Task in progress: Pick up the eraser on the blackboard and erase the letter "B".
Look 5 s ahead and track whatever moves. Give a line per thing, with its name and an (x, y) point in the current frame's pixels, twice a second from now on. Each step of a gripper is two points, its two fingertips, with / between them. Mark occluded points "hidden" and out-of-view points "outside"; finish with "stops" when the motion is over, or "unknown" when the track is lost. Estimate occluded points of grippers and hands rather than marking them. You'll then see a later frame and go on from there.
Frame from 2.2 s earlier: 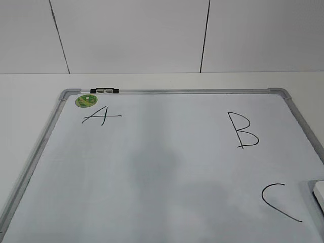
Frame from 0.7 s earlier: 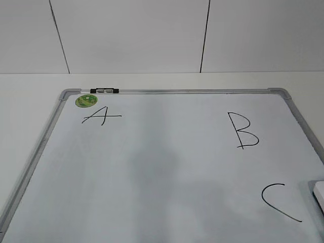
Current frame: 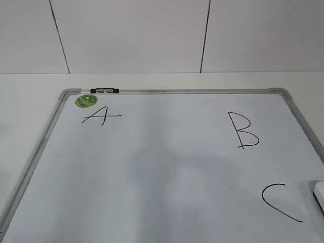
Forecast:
left gripper: outside outside outside (4, 130)/(18, 130) (14, 136)/(27, 136) (28, 143)/(38, 143) (34, 147)/(42, 147) stops

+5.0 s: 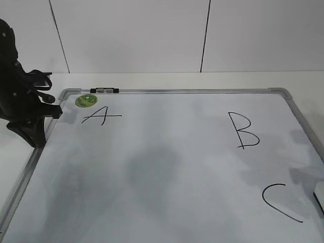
white board eraser: (323, 201) (323, 201) (323, 201) (323, 201) (323, 189) (321, 147) (298, 132) (252, 126) (245, 128) (253, 126) (261, 124)
right gripper: outside (323, 214)/(323, 203) (323, 220)/(323, 208) (323, 219)/(323, 207) (323, 206)/(323, 195) (317, 160)/(323, 150) (281, 133)/(311, 124) (234, 128)/(266, 120) (229, 132)/(259, 123) (236, 129)/(267, 122) (244, 125)/(275, 121)

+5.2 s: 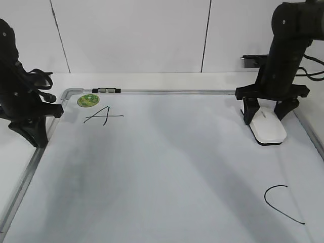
white board eraser: (264, 124) (236, 131) (207, 138) (236, 118) (265, 99) (292, 106) (311, 129) (312, 138) (307, 140) stops
right gripper: (247, 124)/(278, 120) (219, 133)/(249, 126) (191, 142)/(220, 131) (220, 120)/(250, 114) (248, 99)/(281, 98) (274, 107)/(309, 104) (292, 132)/(323, 125) (294, 140)/(323, 135) (288, 142)/(322, 137) stops

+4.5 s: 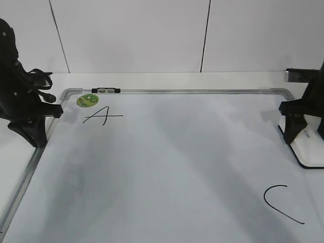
left gripper: (36, 147)/(42, 147) (36, 147)/(42, 147) (36, 147)/(42, 147) (36, 147)/(42, 147) (36, 147)/(42, 147) (28, 145)/(44, 146) (20, 131)/(35, 131) (12, 104)/(15, 104) outside outside outside
right gripper: (288, 143)/(322, 138) (288, 143)/(322, 138) (288, 143)/(323, 139) (288, 135)/(321, 135) (289, 102)/(321, 105) (296, 82)/(323, 84) (300, 71)/(323, 73) outside outside outside outside

